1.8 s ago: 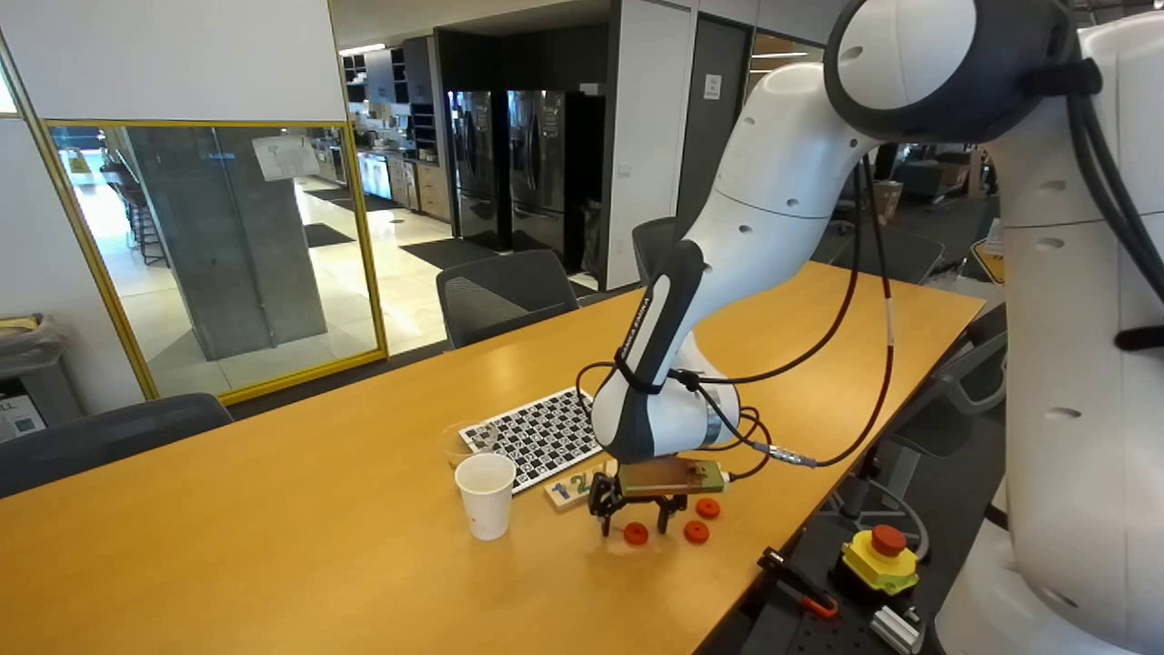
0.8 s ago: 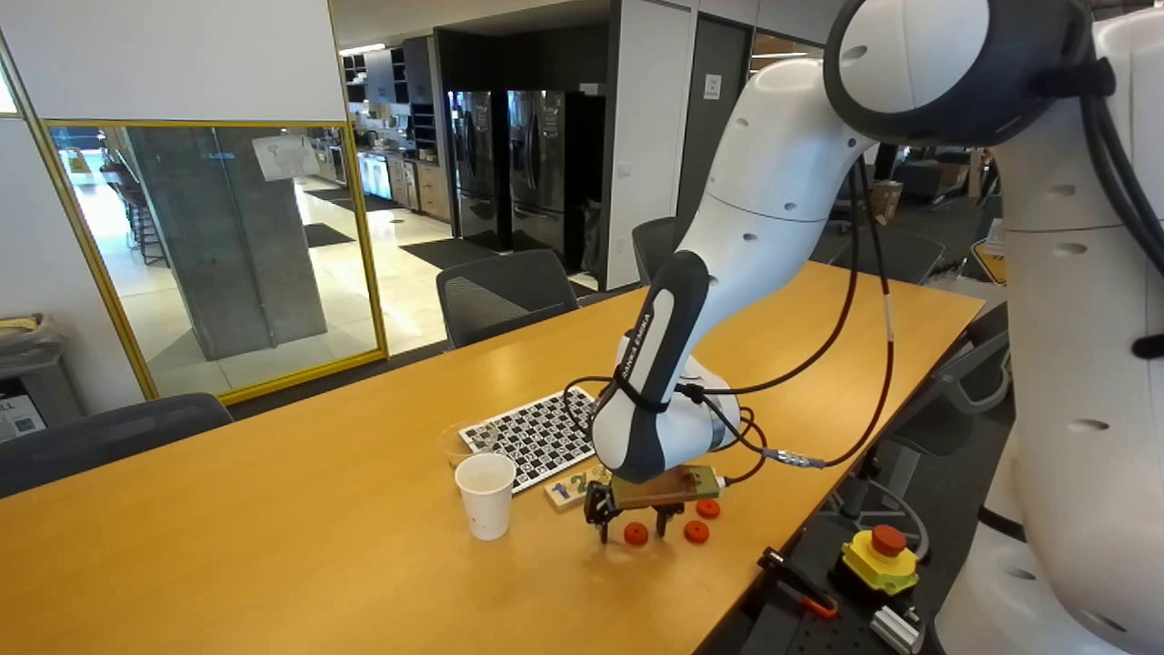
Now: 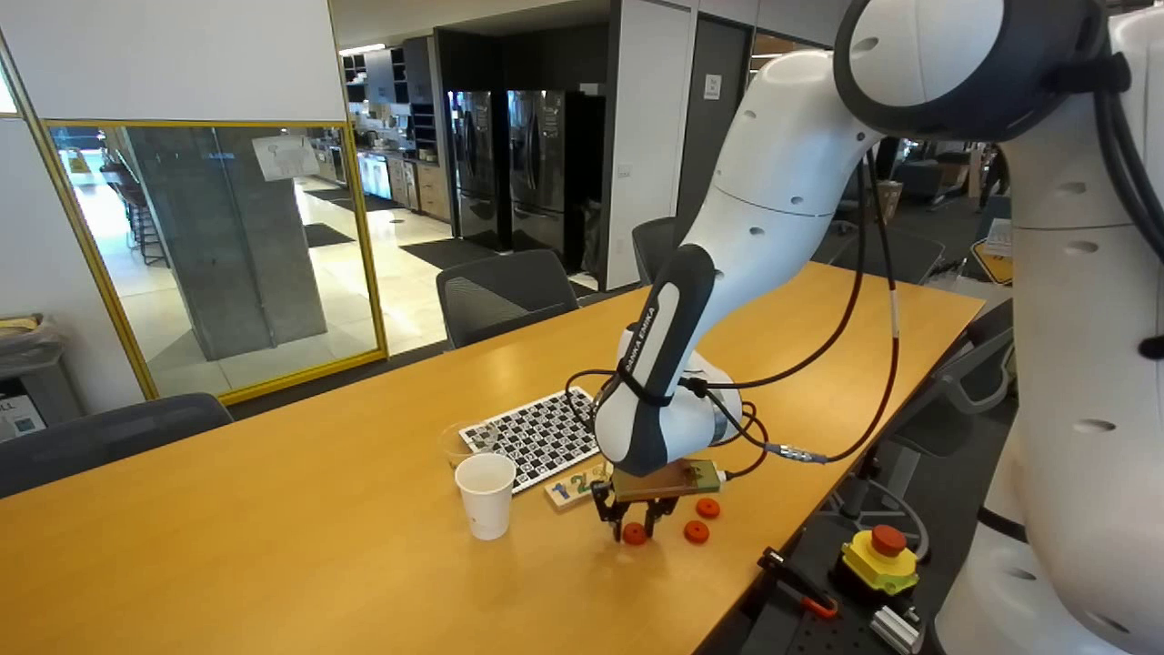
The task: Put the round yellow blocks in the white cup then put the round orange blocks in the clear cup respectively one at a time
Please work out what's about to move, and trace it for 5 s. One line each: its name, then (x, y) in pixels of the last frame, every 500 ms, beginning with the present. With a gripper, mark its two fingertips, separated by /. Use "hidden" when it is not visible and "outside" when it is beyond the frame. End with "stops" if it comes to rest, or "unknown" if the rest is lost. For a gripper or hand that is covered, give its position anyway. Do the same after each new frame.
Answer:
round orange block: (635, 533) (618, 512) (582, 459) (528, 428) (489, 422) (475, 426) hidden hidden hidden hidden hidden
gripper: (646, 532)/(617, 536) (633, 520)/(610, 521) (594, 460)/(571, 460) (536, 428)/(513, 426) (497, 423)/(474, 422) (484, 430)/(459, 430) (510, 437)/(457, 439) (559, 436)/(506, 438) (645, 457)/(591, 459) (706, 488)/(650, 485) (719, 512)/(664, 500)

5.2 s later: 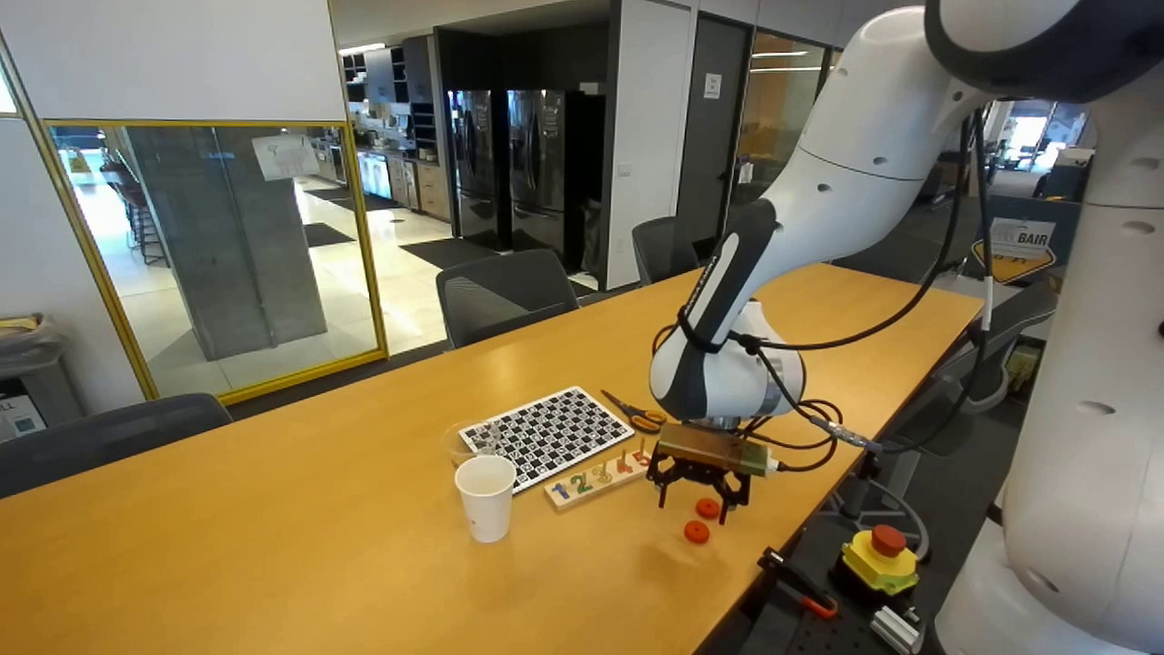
round orange block: (697, 531) (697, 531) (697, 531) (697, 531) (697, 531) (697, 531) (697, 531) (696, 531) (686, 529) (637, 488) (587, 448)
gripper: (719, 520)/(664, 506) (723, 540)/(667, 526) (723, 541)/(668, 529) (720, 540)/(666, 528) (715, 540)/(661, 529) (720, 535)/(666, 524) (721, 537)/(666, 526) (710, 537)/(669, 528) (698, 534)/(674, 529) (663, 501)/(639, 496) (595, 451)/(572, 447)

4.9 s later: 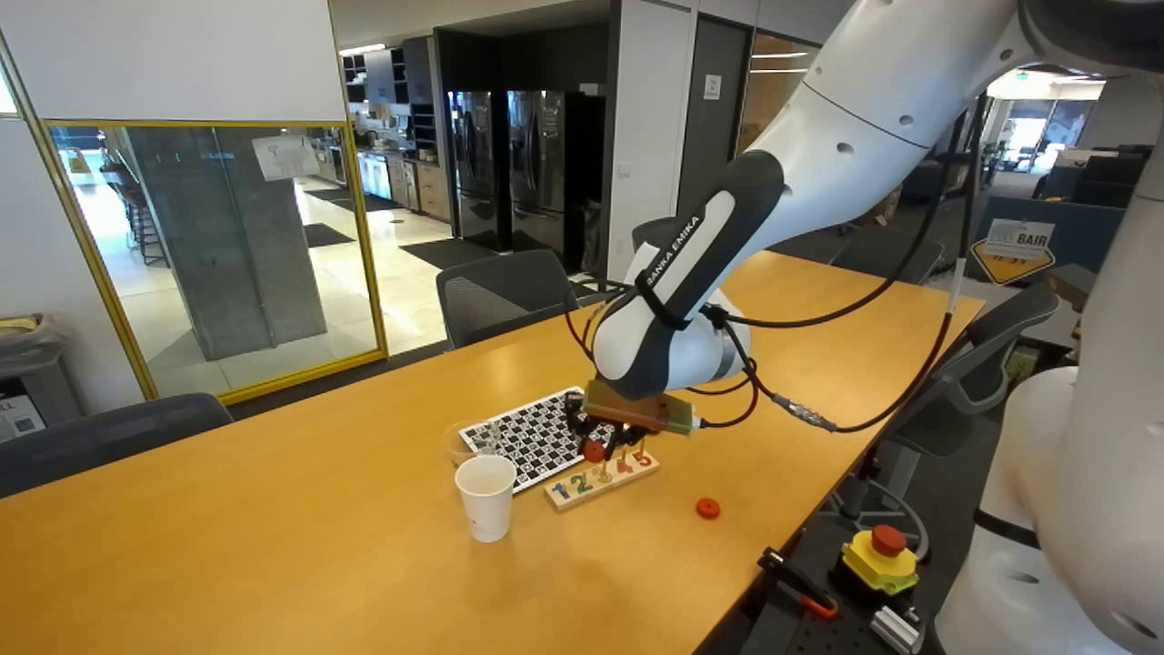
round orange block: (595, 451) (533, 427) (485, 432) (470, 433) hidden hidden hidden hidden hidden hidden hidden
gripper: (604, 456)/(581, 451) (543, 430)/(519, 427) (493, 436)/(469, 435) (482, 434)/(458, 434) (508, 434)/(464, 435) (543, 422)/(492, 424) (616, 430)/(564, 434) (692, 456)/(637, 456) (731, 479)/(677, 475) (737, 499)/(684, 492) (736, 511)/(683, 502)

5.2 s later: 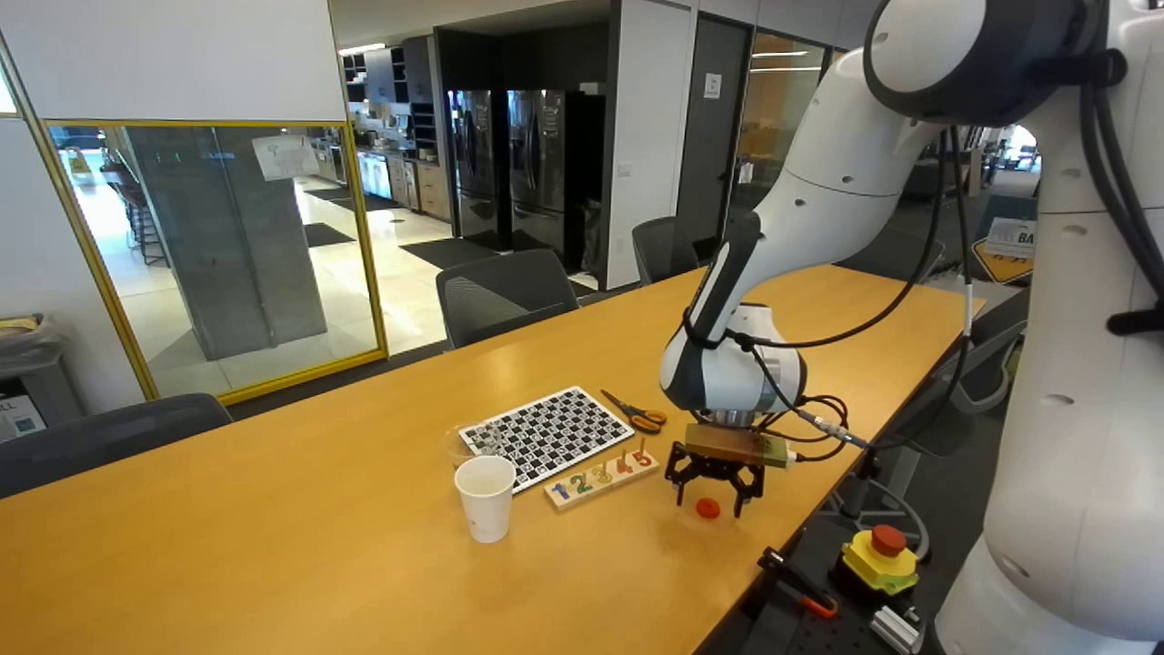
round orange block: (707, 508) (707, 508) (705, 507) (694, 500) (656, 473) (583, 428) (523, 428) (478, 431) hidden hidden hidden
gripper: (734, 514)/(682, 504) (733, 516)/(681, 506) (727, 516)/(685, 509) (714, 511)/(690, 507) (671, 480)/(648, 477) (590, 424)/(566, 421) (524, 421)/(499, 420) (487, 434)/(463, 434) (494, 436)/(451, 436) (536, 442)/(482, 455) (597, 419)/(541, 443)

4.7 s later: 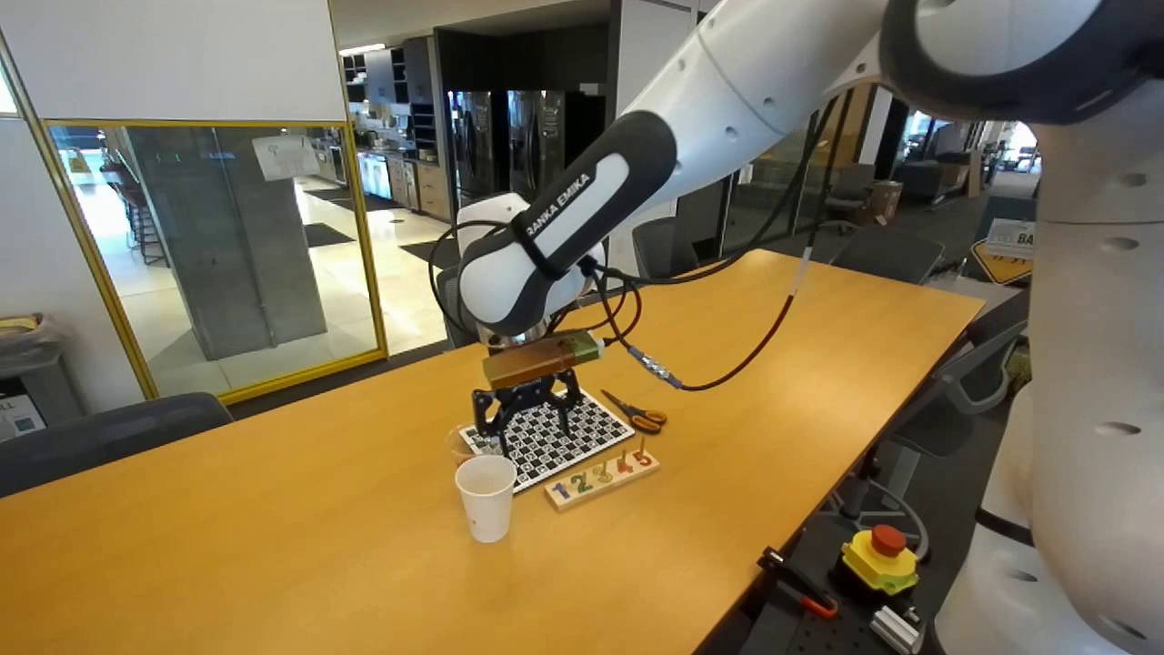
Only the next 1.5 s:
gripper: (563, 433)/(508, 453) (632, 416)/(576, 442) (731, 406)/(685, 427) (770, 366)/(732, 383)

